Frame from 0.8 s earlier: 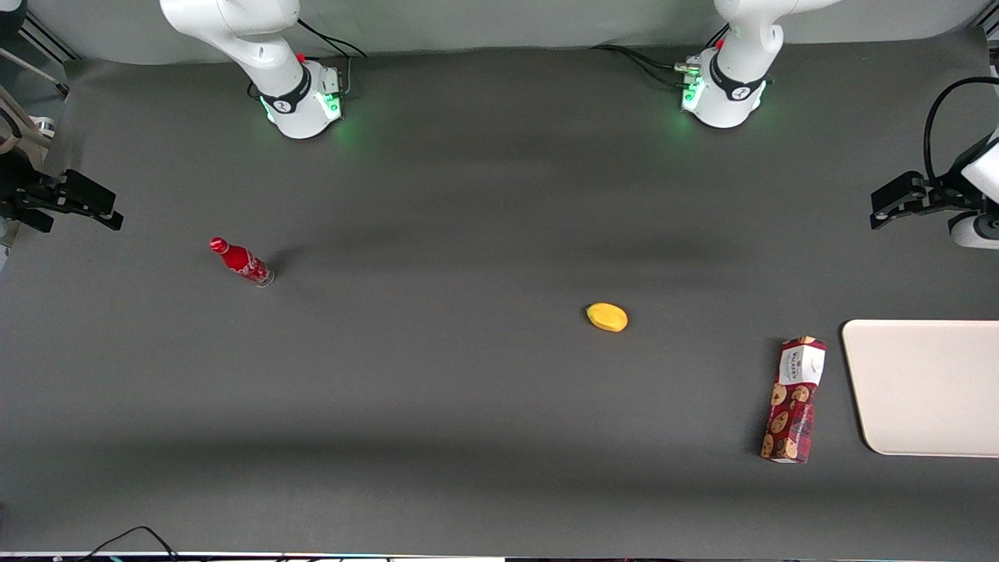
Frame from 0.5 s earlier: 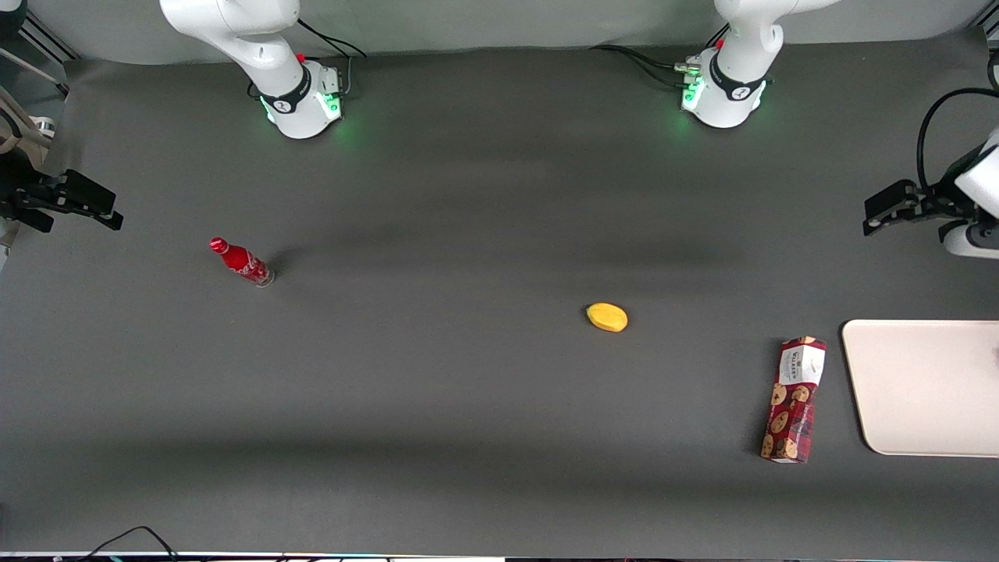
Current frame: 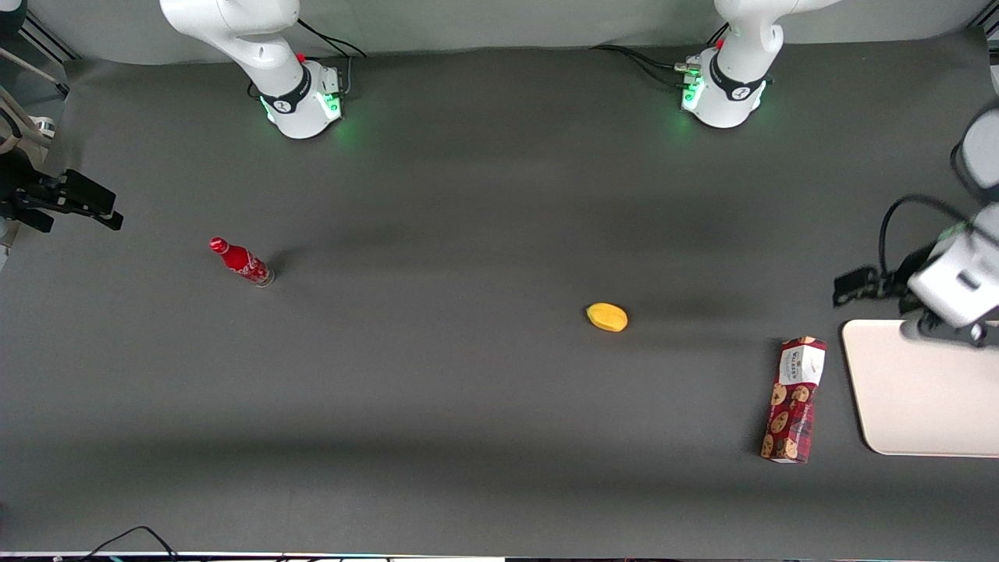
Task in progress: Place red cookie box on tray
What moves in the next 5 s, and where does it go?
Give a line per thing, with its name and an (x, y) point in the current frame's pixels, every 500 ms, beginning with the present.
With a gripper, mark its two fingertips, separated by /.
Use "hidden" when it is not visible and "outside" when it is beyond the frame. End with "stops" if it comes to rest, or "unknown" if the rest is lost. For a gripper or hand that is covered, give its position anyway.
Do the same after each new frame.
red cookie box: (793, 400) (793, 400) (793, 400) (793, 400) (812, 394) (827, 390) hidden hidden hidden (997, 373) (997, 376)
gripper: (835, 301)/(897, 308) (818, 371)/(872, 380) (790, 397)/(837, 408) (773, 398)/(808, 406) (784, 405)/(792, 407) (873, 370)/(880, 371) outside outside outside outside outside

